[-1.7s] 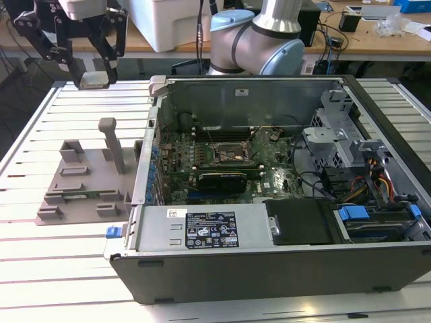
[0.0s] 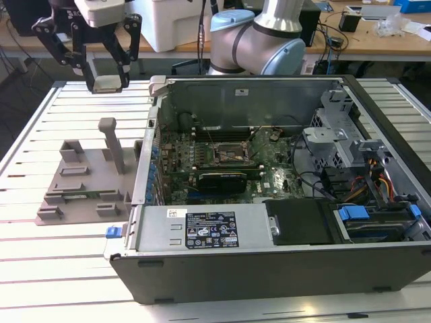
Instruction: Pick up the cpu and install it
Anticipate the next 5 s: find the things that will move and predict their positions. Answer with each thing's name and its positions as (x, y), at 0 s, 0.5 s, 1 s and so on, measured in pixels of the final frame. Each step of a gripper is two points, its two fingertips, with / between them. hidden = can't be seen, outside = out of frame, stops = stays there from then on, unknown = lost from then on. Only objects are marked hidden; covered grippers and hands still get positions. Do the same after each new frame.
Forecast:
silver CPU chip: (107, 85) (110, 86) (117, 88) (124, 89) (135, 89) (151, 91) (169, 94) (187, 96) (191, 99) (195, 101) (197, 105)
gripper: (125, 85)/(96, 87) (128, 87)/(100, 89) (134, 89)/(106, 91) (139, 90)/(111, 91) (147, 90)/(120, 92) (166, 91)/(139, 92) (187, 93)/(160, 94) (199, 97)/(173, 98) (205, 99)/(179, 101) (208, 102)/(183, 103) (210, 104)/(185, 106)

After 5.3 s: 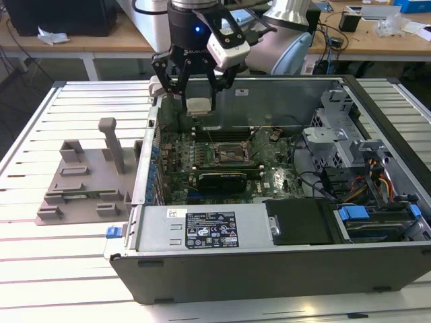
silver CPU chip: (199, 107) (200, 110) (201, 112) (202, 115) (203, 117) (204, 119) (205, 121) (206, 122) (210, 122) (214, 122) (218, 122)
gripper: (211, 107)/(186, 109) (212, 110)/(188, 112) (213, 113)/(189, 114) (214, 115)/(190, 117) (215, 117)/(191, 119) (215, 119)/(192, 121) (216, 121)/(193, 123) (217, 123)/(194, 124) (217, 123)/(195, 125) (220, 121)/(198, 123) (227, 122)/(205, 124)

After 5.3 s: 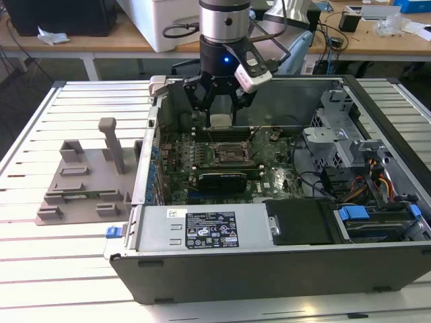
silver CPU chip: (221, 122) (227, 124) (231, 126) (233, 128) stops
gripper: (231, 123)/(210, 124) (237, 124)/(216, 126) (241, 127)/(220, 129) (243, 129)/(222, 130) (244, 129)/(224, 131) (244, 129)/(224, 131) (244, 130)/(224, 130) stops

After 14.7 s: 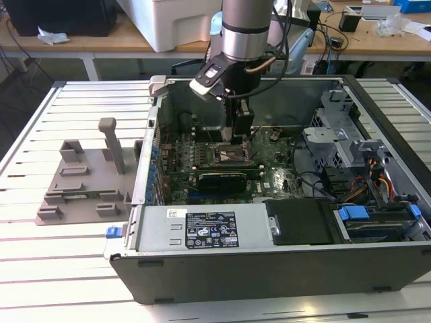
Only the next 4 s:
silver CPU chip: (231, 135) (231, 136) (231, 137) (230, 138) (230, 139) (230, 140) (231, 141) stops
gripper: (235, 142)/(230, 129) (235, 143)/(230, 130) (235, 143)/(230, 130) (235, 146)/(230, 132) (234, 147)/(230, 134) (233, 148)/(230, 135) (234, 148)/(230, 135) stops

